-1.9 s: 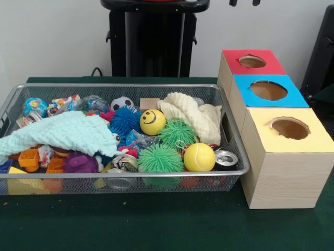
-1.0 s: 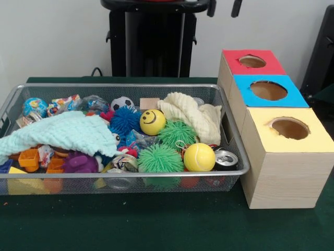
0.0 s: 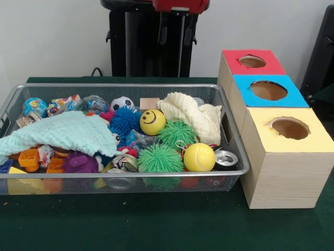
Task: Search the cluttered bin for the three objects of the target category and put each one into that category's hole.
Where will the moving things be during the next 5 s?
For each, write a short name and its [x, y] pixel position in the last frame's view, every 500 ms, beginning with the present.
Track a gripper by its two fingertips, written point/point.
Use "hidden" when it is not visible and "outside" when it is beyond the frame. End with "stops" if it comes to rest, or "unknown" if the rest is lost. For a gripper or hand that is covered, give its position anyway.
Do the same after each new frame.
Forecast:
gripper: [183, 43]/[164, 42] [175, 62]/[157, 62] [166, 74]/[148, 75] [145, 87]/[126, 87] [122, 92]/[103, 93] [95, 90]/[76, 90] [67, 86]/[48, 85] [67, 93]/[49, 93] [75, 100]/[58, 101] [79, 103]/[63, 105] [79, 105]/[63, 106]

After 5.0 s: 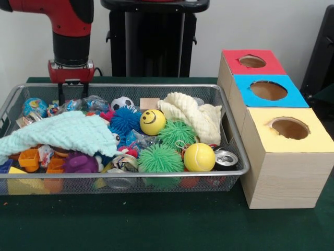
crumpled polka-dot paper: [62, 109] [62, 109] [62, 109] [62, 109] [62, 109] [62, 109] [60, 110] [60, 110] [59, 105] [53, 89] [60, 85]
gripper: [79, 105]/[63, 106] [79, 105]/[62, 106] [79, 105]/[62, 106] [78, 106]/[62, 107] [77, 106]/[60, 107] [77, 106]/[60, 107] [75, 106]/[63, 107] [70, 108]/[70, 108] [70, 101]/[70, 101] [64, 73]/[64, 73] [68, 66]/[68, 66]

